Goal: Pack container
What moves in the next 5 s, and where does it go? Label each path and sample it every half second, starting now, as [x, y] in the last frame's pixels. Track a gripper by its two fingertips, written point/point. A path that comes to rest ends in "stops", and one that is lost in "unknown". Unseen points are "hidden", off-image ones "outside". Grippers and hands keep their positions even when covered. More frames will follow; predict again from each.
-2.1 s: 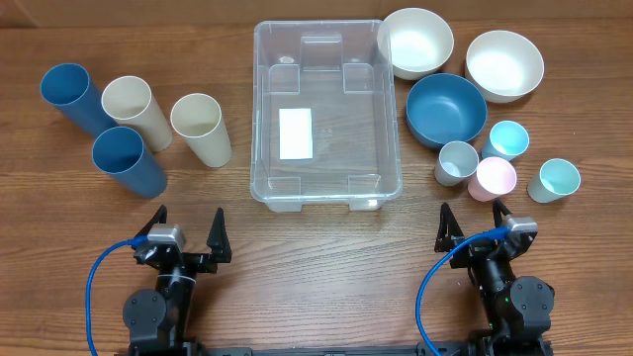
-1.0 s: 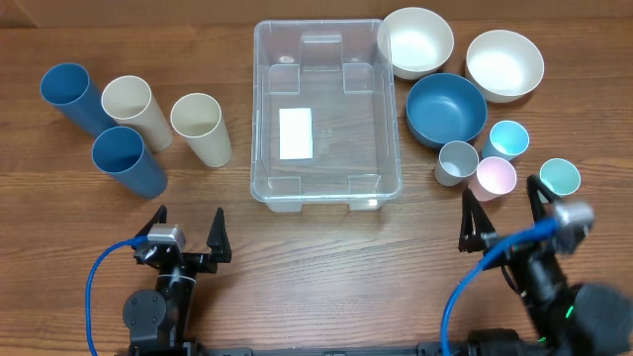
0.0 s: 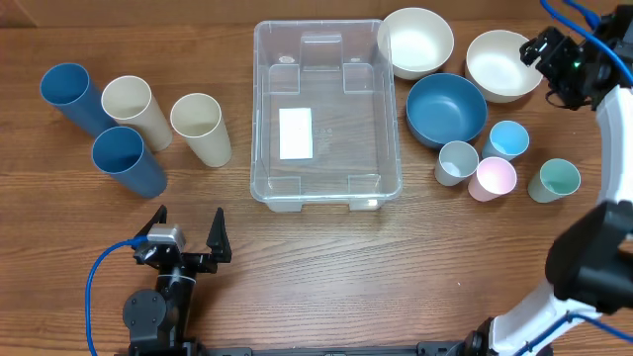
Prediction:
white bowl: [504, 66] [504, 66] [504, 66] [502, 69] [524, 57] [503, 13] [381, 28] [326, 64] [324, 88] [323, 103] [323, 104]
robot's right gripper: [521, 50]/[553, 80] [516, 66]/[541, 95] [518, 87]/[539, 112] [528, 95]/[529, 95] [539, 94]/[539, 94] [577, 11]/[577, 11] [396, 31]/[396, 31] [368, 66]/[368, 66] [363, 70]/[363, 70] [351, 74]/[364, 74] [335, 113]/[347, 111]

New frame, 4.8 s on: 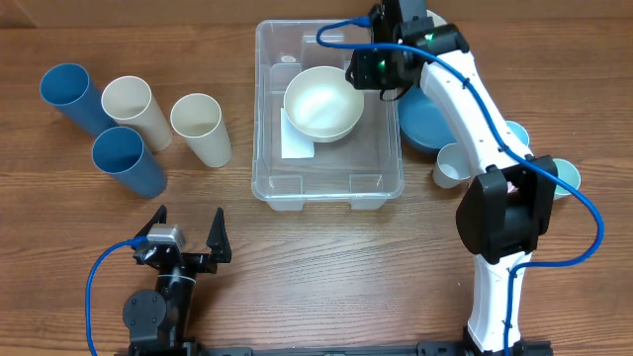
white bowl: [323, 104] [323, 104] [320, 97] [317, 86] stops
blue bowl: [437, 115] [437, 115] [437, 115] [437, 115] [437, 115] [437, 115] [437, 115] [437, 115] [436, 112] [434, 95] [439, 67]
robot's right gripper: [348, 78]/[361, 78] [311, 156]/[321, 152] [325, 145]/[335, 141] [323, 127]/[332, 123] [338, 123]/[346, 120] [343, 59]/[370, 53] [463, 52]/[492, 59] [450, 91]/[476, 98] [460, 111]/[474, 114] [468, 113]/[468, 113] [495, 113]/[495, 113]

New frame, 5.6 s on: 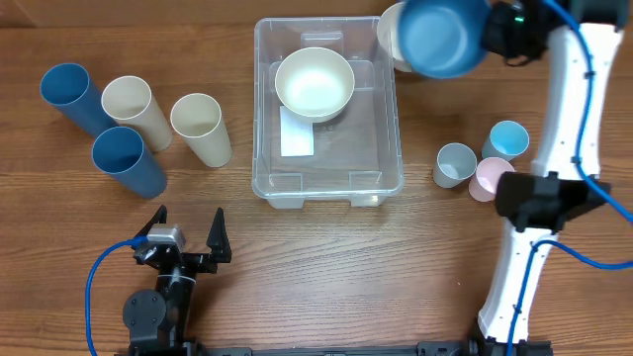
blue bowl: [445, 33] [326, 47] [324, 61] [321, 70] [318, 80] [315, 85] stops
white bowl: [415, 36] [415, 36] [415, 36] [415, 36] [415, 36] [415, 36] [415, 36] [415, 36] [416, 42] [421, 48] [405, 47]
robot's right gripper: [475, 43]/[475, 43] [371, 45]/[371, 45] [366, 58]/[366, 58] [350, 59]/[350, 59] [341, 63]/[354, 60] [341, 68]/[363, 63] [440, 2]/[463, 13] [434, 47]/[451, 59] [431, 65]/[443, 73] [438, 75]/[439, 75] [483, 42]/[483, 42]

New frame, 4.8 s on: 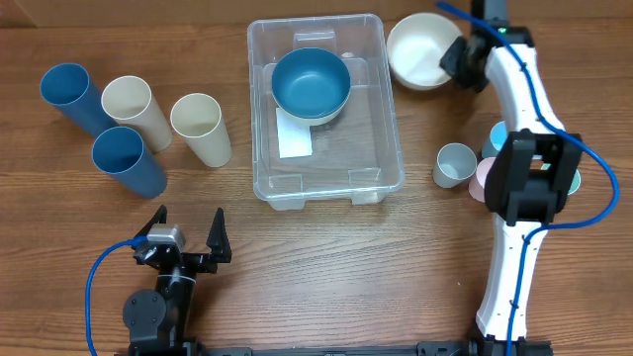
white bowl: [425, 51] [375, 41] [336, 49] [317, 72] [310, 76] [312, 79] [312, 79] [312, 79] [312, 79] [316, 78] [319, 77]
robot's right gripper: [458, 71]/[458, 71] [463, 11]/[463, 11] [366, 55]/[366, 55] [354, 64]/[355, 64] [330, 65]/[361, 62] [360, 57]/[390, 56] [372, 56]/[397, 56] [357, 64]/[380, 58] [355, 72]/[375, 67] [363, 67]/[384, 65] [350, 44]/[396, 41]

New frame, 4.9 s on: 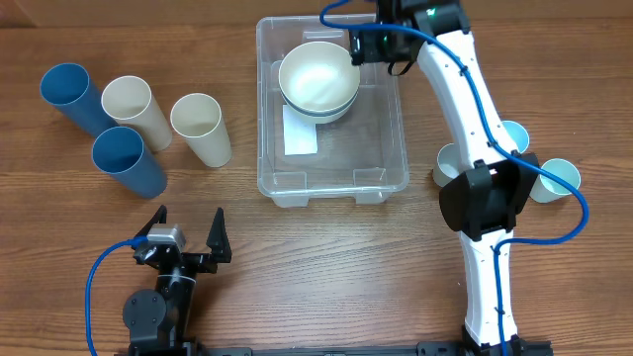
small light blue cup: [505, 141] [505, 141] [505, 141] [505, 141] [505, 137] [506, 131] [507, 84] [406, 79] [338, 120] [332, 139] [328, 141]
robot's right gripper: [352, 51]/[392, 48] [394, 67]/[441, 69] [488, 60]/[532, 81] [515, 119]/[557, 144] [508, 141]/[542, 159] [525, 137]/[526, 137] [551, 75]/[551, 75] [395, 65]/[395, 65] [360, 126]/[360, 126] [349, 134]/[349, 134] [336, 130]/[356, 126]

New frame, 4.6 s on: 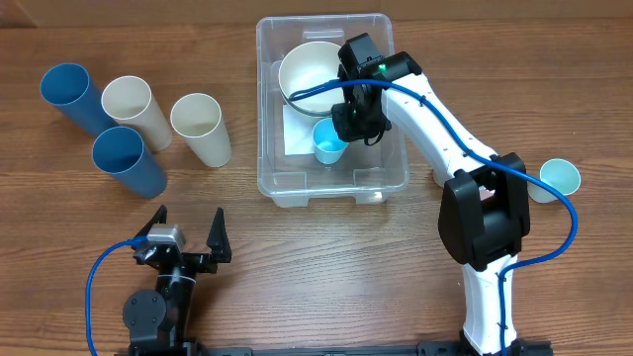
small mint green cup: [554, 181] [554, 181] [554, 181] [554, 181] [554, 181] [553, 180] [561, 167] [540, 107] [409, 69] [329, 115] [329, 120]
robot's right gripper: [344, 136]/[352, 135] [335, 116]/[356, 112] [408, 61]/[437, 63] [553, 120]/[583, 142] [579, 171]/[594, 195] [566, 189]/[572, 200] [571, 192]/[571, 192] [606, 116]/[606, 116] [419, 69]/[419, 69] [353, 112]/[353, 112] [351, 125]/[351, 125]

